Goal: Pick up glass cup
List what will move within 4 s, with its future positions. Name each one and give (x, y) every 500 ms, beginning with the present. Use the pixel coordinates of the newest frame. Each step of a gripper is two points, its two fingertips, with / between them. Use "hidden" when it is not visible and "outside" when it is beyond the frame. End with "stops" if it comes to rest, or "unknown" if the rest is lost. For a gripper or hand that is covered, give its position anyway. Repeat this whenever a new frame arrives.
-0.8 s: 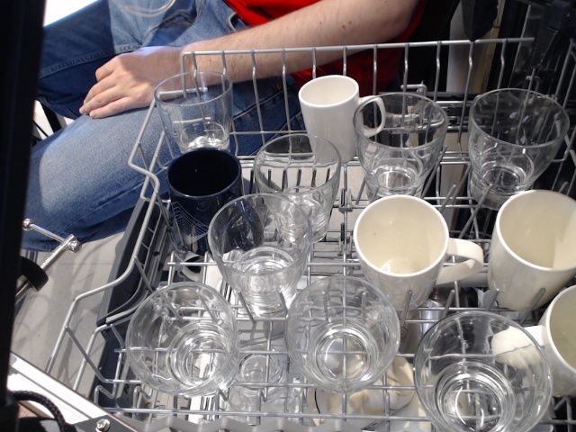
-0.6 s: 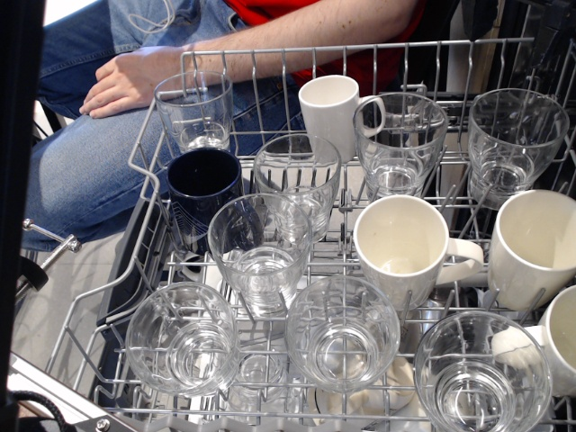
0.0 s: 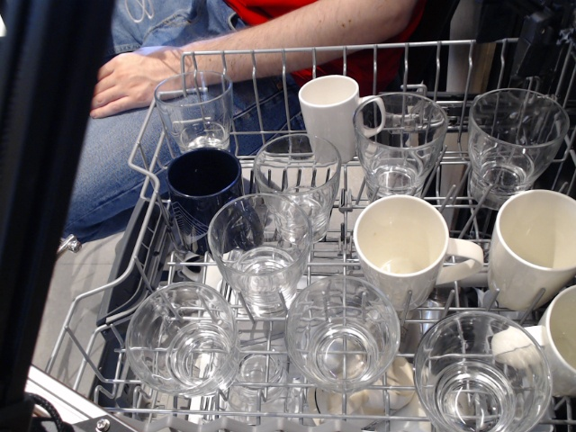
clear glass cup: (513, 145) (513, 145) (513, 145) (513, 145) (513, 145) (513, 145) (508, 144) (500, 142) (495, 137)
black robot gripper: (521, 77)/(543, 70) (493, 67)/(511, 58) (494, 94)/(513, 82) (489, 122)/(508, 106) (485, 148)/(505, 127) (481, 168)/(503, 144) (485, 181)/(501, 154) (490, 188)/(500, 160) (495, 174)/(503, 151)

